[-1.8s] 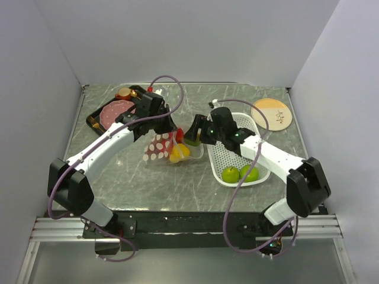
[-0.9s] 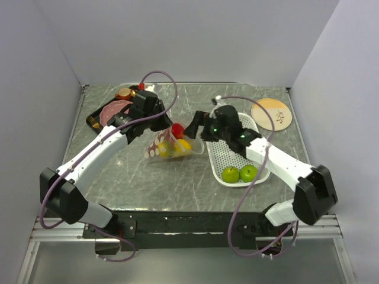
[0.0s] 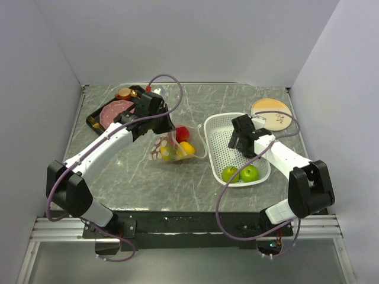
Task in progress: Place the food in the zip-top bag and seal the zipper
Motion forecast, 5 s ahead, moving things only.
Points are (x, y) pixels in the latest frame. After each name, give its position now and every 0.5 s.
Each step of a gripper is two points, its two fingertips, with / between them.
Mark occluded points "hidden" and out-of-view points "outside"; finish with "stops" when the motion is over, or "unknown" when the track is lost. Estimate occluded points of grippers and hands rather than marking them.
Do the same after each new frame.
dark purple fruit: (249, 153) (250, 151) (242, 146) (230, 136) (204, 140) (188, 138) (179, 141) (175, 143) stops
robot's right gripper: (236, 147)/(255, 154) (242, 148)/(259, 154) (236, 145)/(250, 150) (226, 132)/(238, 136) (197, 139)/(209, 139) (180, 137)/(192, 137) (181, 134)/(198, 133) (214, 140)/(233, 143) (219, 164)/(239, 165) (223, 172)/(240, 174) (220, 164)/(233, 166)

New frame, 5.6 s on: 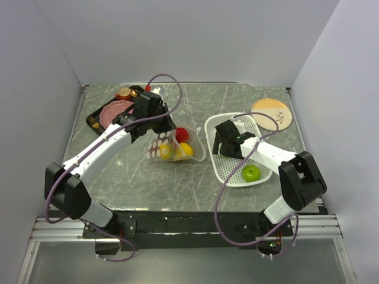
green pear: hidden (227, 150) (226, 147) (225, 141) (211, 137) (196, 141) (186, 135) (184, 135) (179, 134) (179, 136) (179, 137)
robot's left gripper: (175, 127)/(175, 127) (175, 127)/(175, 127) (176, 127)/(176, 127) (176, 127)/(176, 127) (177, 128)/(177, 128) (179, 129)/(179, 129) (179, 127)/(179, 127) (177, 124)/(177, 124) (168, 119)/(168, 119) (179, 126)/(179, 126) (180, 126)/(180, 126)
robot's right gripper: (218, 152)/(236, 155) (220, 146)/(238, 150) (220, 147)/(235, 150) (220, 141)/(234, 145) (205, 137)/(218, 139) (190, 144)/(203, 144) (178, 134)/(193, 134) (197, 128)/(216, 129) (218, 137)/(232, 139) (235, 151)/(254, 157) (239, 159)/(258, 166)

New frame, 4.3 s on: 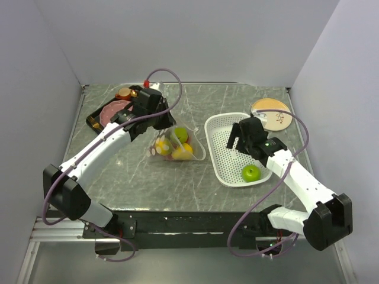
green apple: (251, 173) (251, 173) (249, 172) (246, 170) (244, 165) (236, 154) (214, 144) (194, 144) (186, 147) (184, 148) (183, 151)
robot's right gripper: (230, 143)/(250, 149) (239, 158)/(258, 165) (240, 165)/(259, 172) (239, 165)/(255, 172) (238, 163)/(254, 169) (232, 150)/(248, 156) (208, 138)/(223, 142) (184, 146)/(199, 147) (178, 142)/(193, 141) (173, 145)/(189, 144) (196, 132)/(211, 133)

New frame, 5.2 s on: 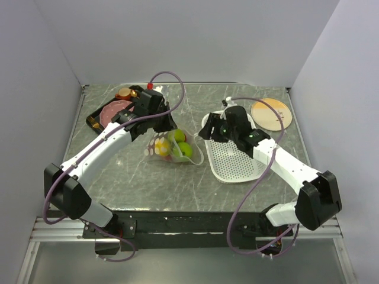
polka-dot zip-top bag: (174, 146) (174, 146) (174, 146) (174, 146) (174, 146) (174, 146) (175, 147) (176, 148) (179, 145) (182, 143) (182, 143)
red apple: (181, 139) (181, 139) (181, 139) (181, 139) (181, 139) (181, 139) hidden hidden (184, 132) stops
yellow fruit: hidden hidden hidden hidden hidden hidden hidden (182, 150) (185, 146) (188, 144) (188, 144)
robot's left gripper: (176, 127)/(176, 127) (176, 127)/(176, 127) (176, 127)/(176, 127) (176, 127)/(176, 127) (176, 127)/(176, 127) (176, 127)/(176, 127) (177, 129)/(177, 129) (177, 135)/(179, 135) (164, 142)/(181, 142) (155, 112)/(172, 110) (186, 109)/(191, 109)
robot's right gripper: (199, 134)/(210, 135) (190, 134)/(198, 137) (190, 134)/(196, 137) (192, 129)/(197, 133) (193, 130)/(197, 134) (193, 133)/(196, 135) (195, 133)/(196, 134) (199, 130)/(200, 130) (199, 123)/(200, 123) (198, 120)/(199, 120) (197, 121)/(198, 121)

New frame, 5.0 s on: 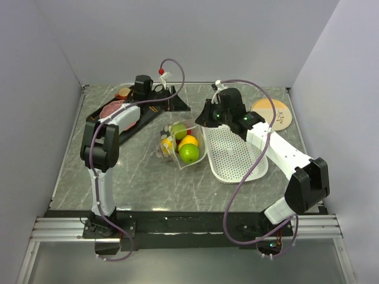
polka-dot zip-top bag: (182, 143) (182, 143) (179, 146) (179, 151) (189, 149) stops
red apple: (185, 133) (185, 134) (184, 137) (185, 144) hidden hidden hidden hidden hidden hidden hidden
yellow fruit: (188, 144) (188, 145) (187, 148) (189, 153) (196, 146) stops
green-orange mango: (169, 146) (168, 146) (166, 149) (166, 158) (179, 160) stops
dark purple fruit: (167, 135) (167, 136) (165, 138) (166, 146) (172, 150) (171, 149) (171, 149) (171, 148) (172, 146) stops
green pear: (179, 131) (178, 132) (176, 134) (175, 142) (181, 141) stops
green apple: (189, 153) (187, 154) (184, 157) (185, 162) (200, 156) stops
robot's left gripper: (186, 109)/(191, 109) (194, 111)/(191, 108) (194, 127)/(193, 120) (191, 140)/(190, 131) (191, 129)/(196, 130) (186, 127)/(192, 128) (188, 120)/(191, 122) (193, 122)/(194, 122) stops

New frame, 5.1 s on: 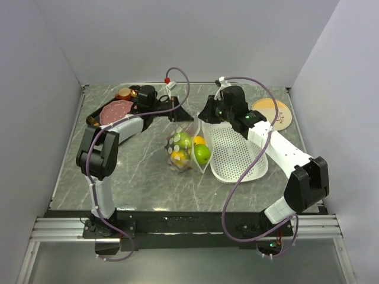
robot's left gripper: (194, 120)/(194, 120) (194, 120)/(194, 120) (194, 120)/(194, 120) (195, 120)/(195, 120) (195, 120)/(195, 120) (194, 120)/(194, 120) (194, 120)/(195, 120) (196, 115)/(197, 116) (198, 113)/(198, 114) (199, 116)/(199, 117) (199, 120)/(199, 120)

